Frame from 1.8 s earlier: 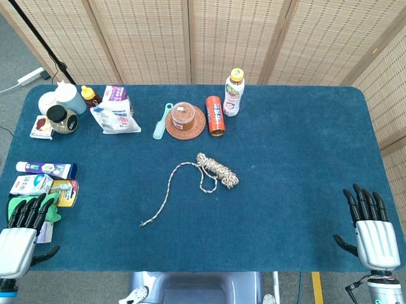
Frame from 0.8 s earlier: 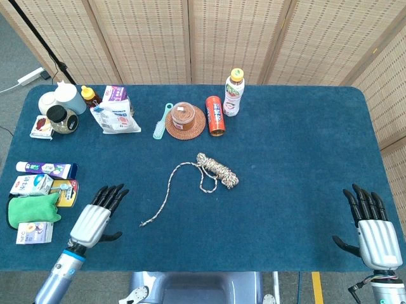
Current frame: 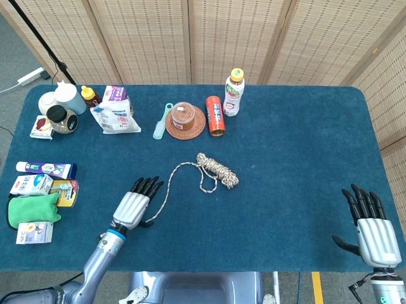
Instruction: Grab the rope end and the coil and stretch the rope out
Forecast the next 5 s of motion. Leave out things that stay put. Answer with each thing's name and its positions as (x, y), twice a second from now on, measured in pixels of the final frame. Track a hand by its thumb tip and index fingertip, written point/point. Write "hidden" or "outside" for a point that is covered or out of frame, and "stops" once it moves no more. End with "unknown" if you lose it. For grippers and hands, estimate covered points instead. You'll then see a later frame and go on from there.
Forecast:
left robot hand: (154, 222)/(164, 182) (141, 203)/(148, 163) (133, 203)/(140, 163) (132, 201)/(137, 175) (135, 199)/(137, 188) (138, 198)/(141, 189) (139, 198)/(141, 191) (141, 199)/(144, 193) stops

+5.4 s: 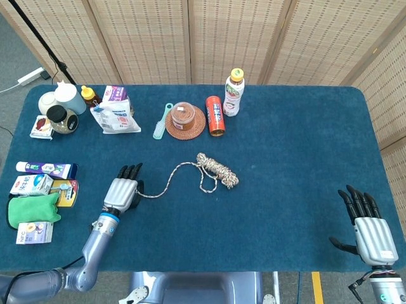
coil of speckled rope: (205, 173) (205, 172) (204, 172) (203, 170) (200, 168) (199, 167) (200, 167) (200, 168) (200, 168) (200, 170) (206, 177)
left robot hand: (140, 195)/(141, 193) (137, 193)/(138, 191) (128, 182)/(129, 177) (114, 168)/(116, 164) (89, 146)/(91, 142) (74, 137)/(76, 133) (84, 139)/(86, 136) (88, 140)/(90, 136) (89, 141)/(91, 137) (92, 143)/(94, 139) (113, 157)/(115, 153)
right robot hand: (329, 238)/(339, 191) (329, 239)/(338, 191) (315, 229)/(317, 182) (281, 208)/(273, 164) (259, 204)/(252, 161) (237, 200)/(233, 157) (223, 191)/(221, 150) (219, 185)/(218, 147) (220, 183)/(219, 155) (221, 182)/(222, 165) (227, 187)/(226, 169)

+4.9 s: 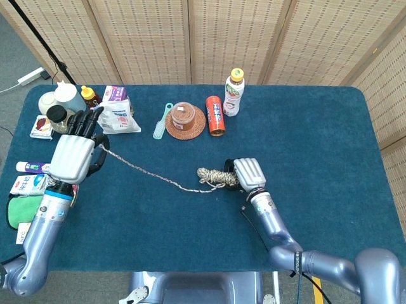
coil of speckled rope: (204, 175) (208, 181) (207, 186) (207, 193) (206, 205) (204, 209) (202, 191) (208, 171) (218, 153) (229, 147) (232, 152)
left robot hand: (105, 151)/(107, 148) (144, 171)/(147, 167) (174, 159)/(178, 155) (183, 123)/(186, 118) (176, 102)/(179, 98) (167, 104)/(168, 100) (162, 120)/(164, 116) (163, 133)/(165, 130) (165, 145)/(168, 141) (181, 157)/(184, 153) (204, 167)/(207, 163)
right robot hand: (226, 187)/(226, 168) (225, 190)/(224, 171) (218, 195)/(217, 178) (217, 207)/(214, 189) (218, 221)/(213, 202) (217, 225)/(211, 206) (213, 207)/(212, 187) (217, 185)/(219, 166) (223, 164)/(229, 149) (233, 155)/(240, 142) (235, 160)/(241, 146)

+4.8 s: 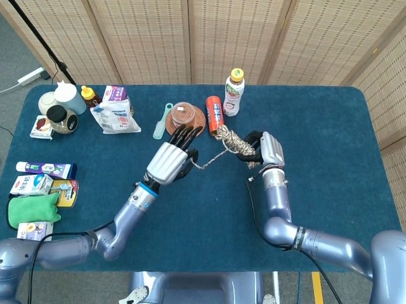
coil of speckled rope: (233, 146) (231, 159) (241, 154) (246, 153) (242, 160) (232, 176) (215, 198) (204, 198) (204, 180) (219, 154) (234, 136)
left robot hand: (192, 164)/(195, 160) (218, 169)/(221, 166) (229, 174)/(233, 170) (233, 175)/(237, 171) (236, 175)/(240, 171) (236, 156)/(239, 152) (210, 129)/(212, 125) (198, 132)/(200, 128) (189, 144)/(191, 140) (179, 156)/(181, 152) (174, 164)/(176, 160)
right robot hand: (237, 155)/(244, 141) (232, 166)/(238, 152) (243, 162)/(250, 148) (248, 160)/(255, 147) (245, 168)/(250, 153) (235, 186)/(237, 171) (222, 212)/(221, 194) (213, 213)/(212, 193) (210, 195)/(213, 176) (222, 166)/(228, 150) (236, 146)/(245, 133)

